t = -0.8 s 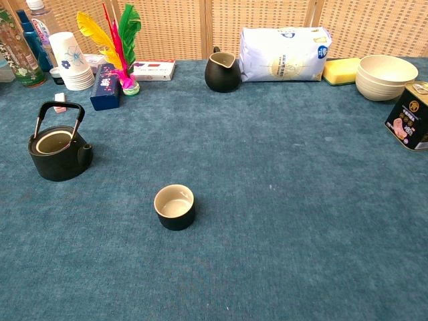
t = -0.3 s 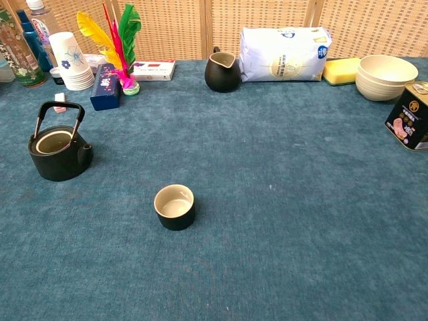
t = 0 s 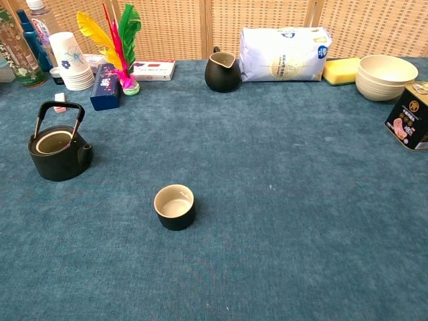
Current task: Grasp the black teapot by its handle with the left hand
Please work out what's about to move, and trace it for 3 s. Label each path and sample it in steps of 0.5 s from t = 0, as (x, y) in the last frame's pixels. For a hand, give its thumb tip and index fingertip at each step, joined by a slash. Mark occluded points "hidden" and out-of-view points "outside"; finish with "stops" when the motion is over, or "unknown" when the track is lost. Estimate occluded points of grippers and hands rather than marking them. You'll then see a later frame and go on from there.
black teapot: (60, 147) (60, 147) (60, 147) (60, 147) (60, 146) (67, 133) (77, 129)
left robot hand: outside (32, 116)/(63, 54) (59, 119)/(90, 65) (76, 122)/(97, 86) (71, 119)/(72, 108) (71, 105)/(58, 97) (90, 99)/(63, 88)

